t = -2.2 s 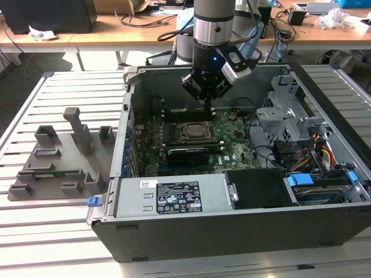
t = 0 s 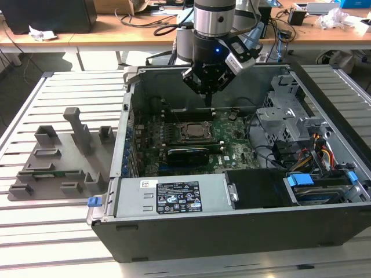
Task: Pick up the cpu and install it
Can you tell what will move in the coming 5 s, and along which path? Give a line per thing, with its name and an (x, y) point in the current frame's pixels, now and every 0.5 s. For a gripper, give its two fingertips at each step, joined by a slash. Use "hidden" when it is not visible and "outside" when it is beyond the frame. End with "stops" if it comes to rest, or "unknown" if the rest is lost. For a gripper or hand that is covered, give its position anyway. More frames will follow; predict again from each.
gripper: (207, 108)/(207, 108) (200, 109)/(200, 109) (196, 109)/(196, 109) (194, 109)/(194, 109) (191, 109)/(191, 109) (186, 109)/(186, 109) (179, 108)/(179, 108) (171, 107)/(171, 107) (166, 106)/(166, 106) (165, 107)/(164, 108) (167, 109)/(167, 109)

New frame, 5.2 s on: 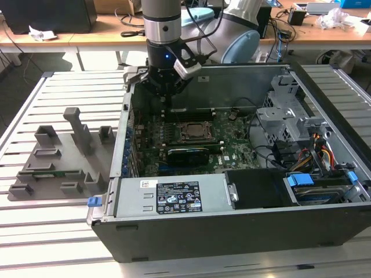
metal CPU socket lever: (176, 116) (176, 116) (177, 115) (181, 115) (190, 117) stops
gripper: (169, 109)/(168, 109) (170, 109)/(170, 109) (171, 109)/(171, 109) (177, 109)/(177, 109) (183, 109)/(183, 109) (187, 109)/(187, 109) (187, 109)/(187, 109) (188, 111)/(187, 111) (188, 112)/(187, 112) (187, 114)/(187, 114) (187, 116)/(187, 116)

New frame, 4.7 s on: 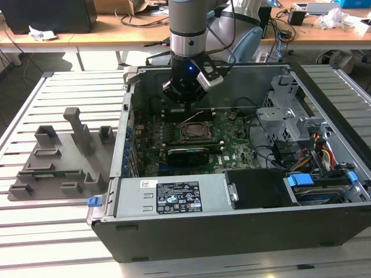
gripper: (187, 115)/(187, 115) (188, 116)/(188, 116) (190, 118)/(190, 118) (192, 118)/(191, 118) (195, 119)/(195, 119) (198, 119)/(198, 119) (200, 120)/(200, 120) stops

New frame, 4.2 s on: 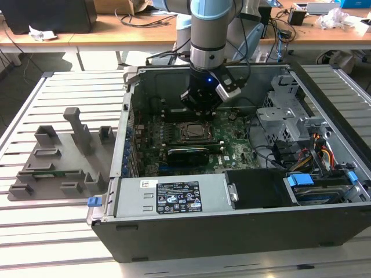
gripper: (202, 122)/(202, 123) (202, 122)/(202, 122) (202, 122)/(202, 122) (202, 124)/(202, 124) (202, 123)/(202, 124) (203, 122)/(202, 122) (203, 124)/(202, 124) (203, 125)/(203, 125) (203, 124)/(202, 124) (200, 124)/(200, 124) (193, 124)/(193, 124)

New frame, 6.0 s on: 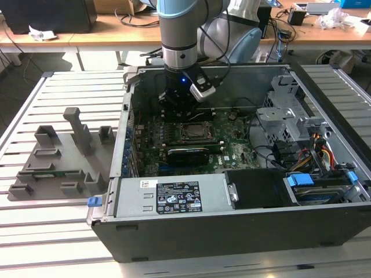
gripper: (184, 124)/(184, 124) (184, 124)/(184, 124) (180, 125)/(180, 125) (180, 125)/(180, 125) (180, 124)/(180, 124) (182, 124)/(182, 124) (183, 123)/(183, 123) (183, 122)/(183, 122) (183, 121)/(183, 121) (186, 121)/(186, 121) (191, 121)/(191, 121)

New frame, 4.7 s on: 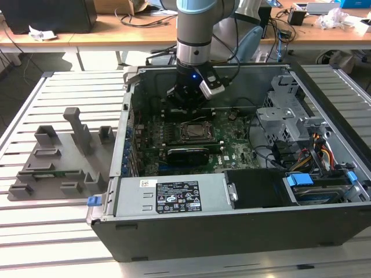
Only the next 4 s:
gripper: (188, 121)/(188, 121) (194, 121)/(194, 121) (200, 121)/(200, 121) (201, 121)/(201, 121) stops

